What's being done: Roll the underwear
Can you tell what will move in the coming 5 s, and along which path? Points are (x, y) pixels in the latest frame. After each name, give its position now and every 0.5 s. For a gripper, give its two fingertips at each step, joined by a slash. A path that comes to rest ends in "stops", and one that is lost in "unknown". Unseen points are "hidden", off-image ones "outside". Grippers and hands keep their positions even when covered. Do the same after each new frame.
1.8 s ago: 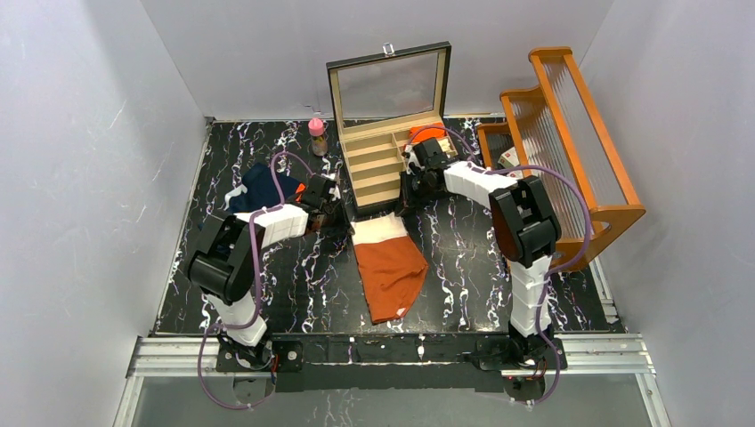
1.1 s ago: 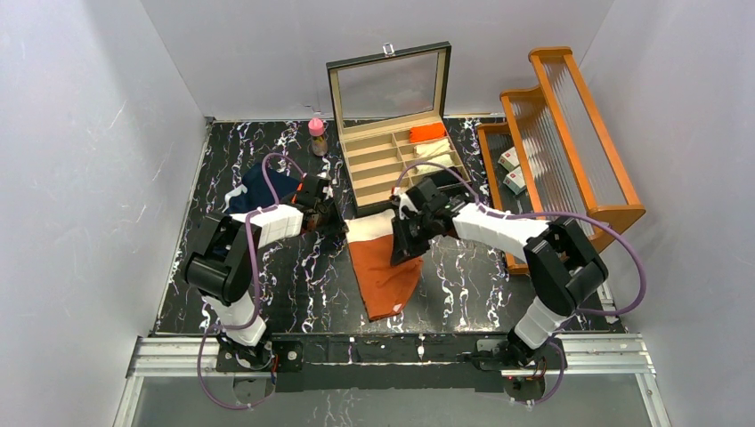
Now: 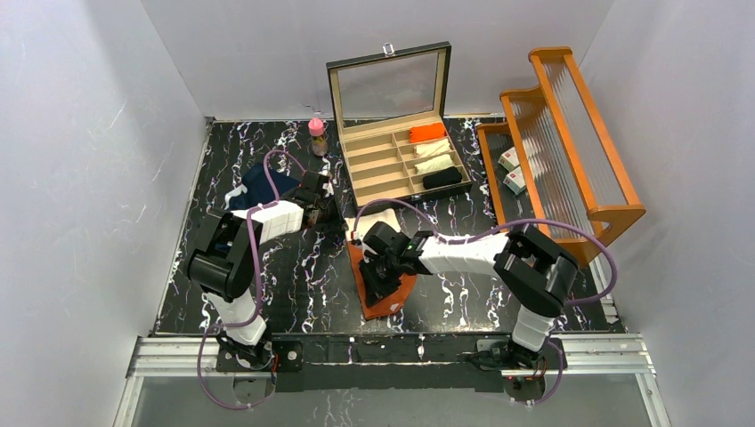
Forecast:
robot's left gripper: (344, 227)/(346, 227) (342, 227)/(344, 227) (323, 233)/(338, 228) (343, 213)/(358, 209) (361, 233)/(374, 232) (358, 232)/(371, 232) (358, 233)/(371, 232) (358, 234)/(370, 234) (356, 235)/(368, 235) (356, 222)/(372, 221) (376, 286)/(391, 293)
robot's right gripper: (367, 305)/(368, 305) (370, 320)/(371, 320) (366, 285)/(374, 281) (394, 266)/(403, 266) (396, 278)/(405, 278) (398, 277)/(407, 277) (397, 271)/(404, 271) (397, 270)/(397, 270) (404, 278)/(409, 278) (405, 264)/(416, 264) (396, 247)/(401, 247)

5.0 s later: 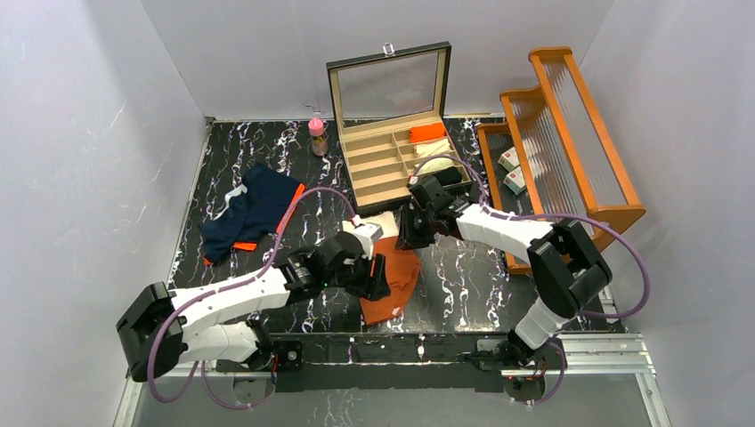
rust-orange underwear with cream waistband: (385, 264) (384, 264) (383, 263) (382, 264) (381, 264) (382, 269) (384, 274) stops
robot's left gripper: (375, 284)/(389, 290) (379, 303)/(395, 313) (389, 321)/(398, 328) (374, 300)/(397, 313) (318, 253)/(349, 249) (315, 251)/(344, 241) (321, 257)/(350, 248) (325, 264)/(353, 256) stops
robot's right gripper: (397, 247)/(402, 247) (385, 245)/(390, 245) (388, 247)/(393, 247) (389, 233)/(398, 233) (402, 262)/(410, 263) (400, 289)/(407, 289) (394, 308)/(405, 309) (411, 275)/(432, 278) (414, 283)/(428, 285) (416, 283)/(419, 284) (417, 282)/(417, 282)

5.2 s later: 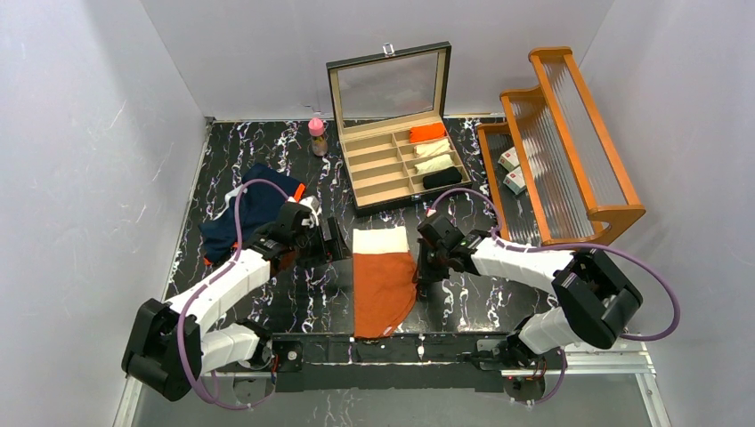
robot's left gripper: (324, 261)/(351, 254) (322, 260)/(350, 252) (314, 252)/(343, 243) (308, 251)/(338, 241) (307, 252)/(338, 241) (304, 254)/(334, 241) (318, 240)/(346, 228) (371, 223)/(398, 215) (402, 222)/(429, 219) (404, 231)/(428, 230) (404, 230)/(425, 230)
robot's right gripper: (415, 279)/(415, 279) (420, 279)/(420, 279) (423, 274)/(423, 274) (425, 270)/(425, 270) (426, 266)/(426, 266) (425, 263)/(425, 263) (425, 268)/(425, 268) (429, 275)/(429, 275) stops

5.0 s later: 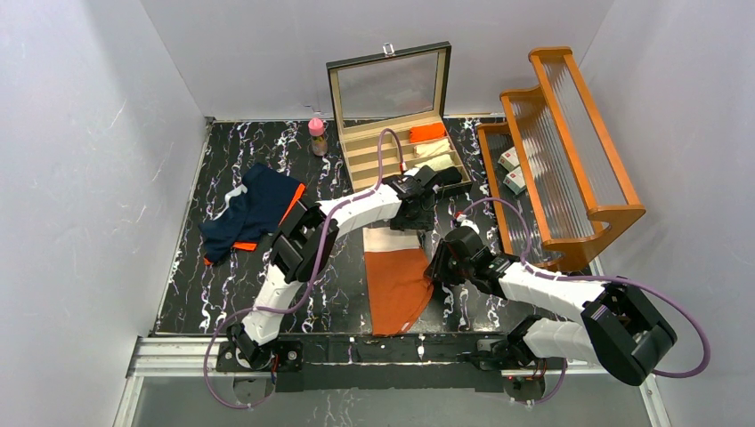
robot's left gripper: (404, 229)/(425, 230) (404, 230)/(423, 231) (404, 230)/(422, 231) (409, 222)/(427, 223) (410, 226)/(422, 227) (412, 226)/(415, 227) (414, 226)/(417, 226) (403, 221)/(405, 220) (393, 220)/(395, 220) (384, 222)/(385, 222) (378, 224)/(380, 224)
robot's right gripper: (426, 272)/(433, 274) (426, 273)/(433, 274) (428, 273)/(435, 275) (429, 273)/(435, 275) (429, 273)/(435, 275) (431, 273)/(432, 274) (432, 270)/(432, 270) (432, 267)/(432, 267) (420, 271)/(420, 271) (399, 276)/(399, 276) (391, 278)/(391, 278)

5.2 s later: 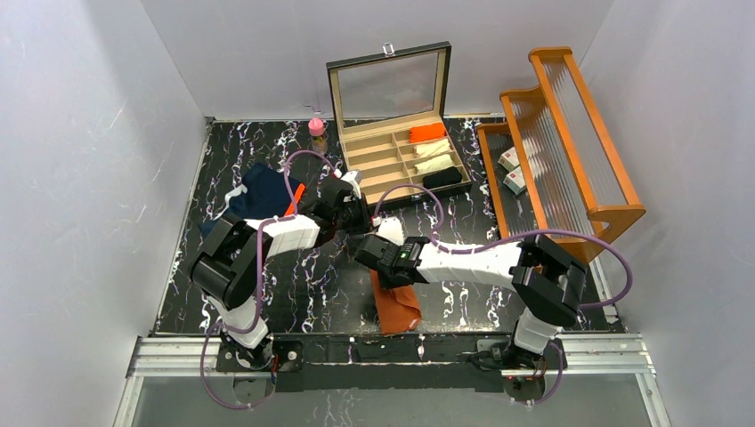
rust-orange underwear with cream waistband: (393, 282) (392, 282) (390, 282) (390, 282) (390, 282) (390, 282) (390, 282) (392, 282) (394, 280) (402, 271) (409, 263)
robot's left gripper: (377, 225)/(378, 225) (374, 227)/(376, 227) (367, 229)/(377, 229) (360, 223)/(376, 222) (375, 237)/(384, 236) (373, 238)/(380, 237) (366, 223)/(382, 222) (305, 220)/(335, 208) (314, 226)/(343, 218) (370, 214)/(398, 225) (387, 231)/(410, 247)
robot's right gripper: (390, 280)/(390, 280) (383, 281)/(384, 281) (369, 285)/(381, 282) (385, 269)/(388, 269) (382, 271)/(382, 271) (380, 283)/(380, 283) (378, 274)/(380, 274) (354, 309)/(368, 303) (371, 312)/(391, 306) (417, 290)/(442, 293) (423, 282)/(447, 291)

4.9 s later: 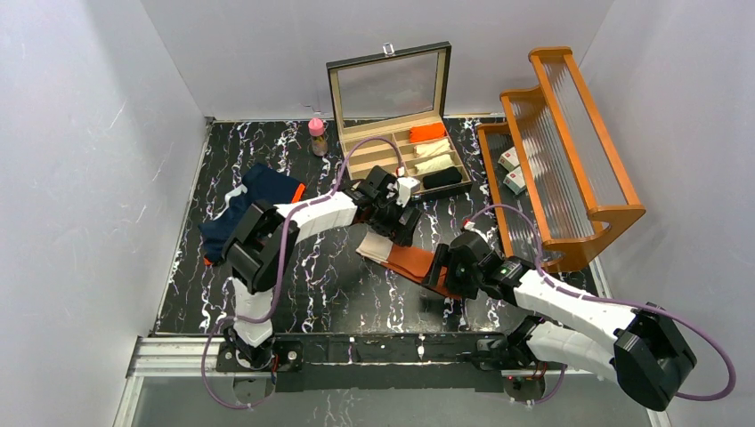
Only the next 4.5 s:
robot's left gripper: (387, 229)/(411, 244) (388, 232)/(408, 248) (381, 244)/(400, 259) (370, 267)/(390, 276) (371, 284)/(390, 284) (345, 280)/(372, 279) (340, 281)/(370, 281) (341, 281)/(368, 278) (353, 285)/(374, 281) (355, 287)/(373, 284)
robot's right gripper: (423, 282)/(448, 290) (418, 291)/(443, 299) (420, 273)/(446, 283) (413, 257)/(439, 261) (397, 237)/(421, 239) (409, 239)/(436, 242) (402, 286)/(423, 295) (398, 291)/(414, 302) (390, 297)/(399, 305) (388, 304)/(390, 306)

